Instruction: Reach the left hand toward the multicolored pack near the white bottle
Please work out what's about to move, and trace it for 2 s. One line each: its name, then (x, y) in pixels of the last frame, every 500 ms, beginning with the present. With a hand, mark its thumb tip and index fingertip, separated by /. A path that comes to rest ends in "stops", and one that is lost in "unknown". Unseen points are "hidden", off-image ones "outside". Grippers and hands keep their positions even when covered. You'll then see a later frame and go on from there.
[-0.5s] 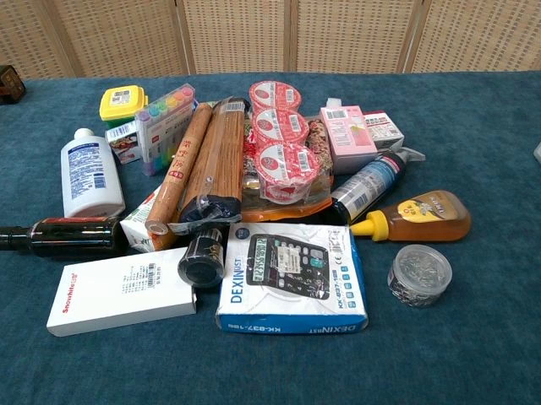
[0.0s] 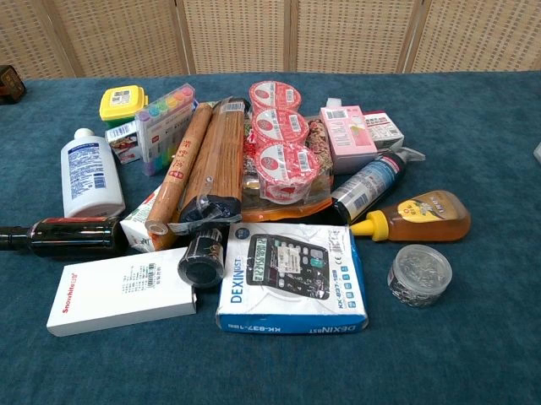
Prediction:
multicolored marker pack: (166, 129) (166, 129) (166, 129) (167, 125) (172, 108)
left robot hand: outside (1, 129)/(17, 34) (112, 144)/(125, 67) (164, 137)/(173, 79) (185, 119)/(180, 57)

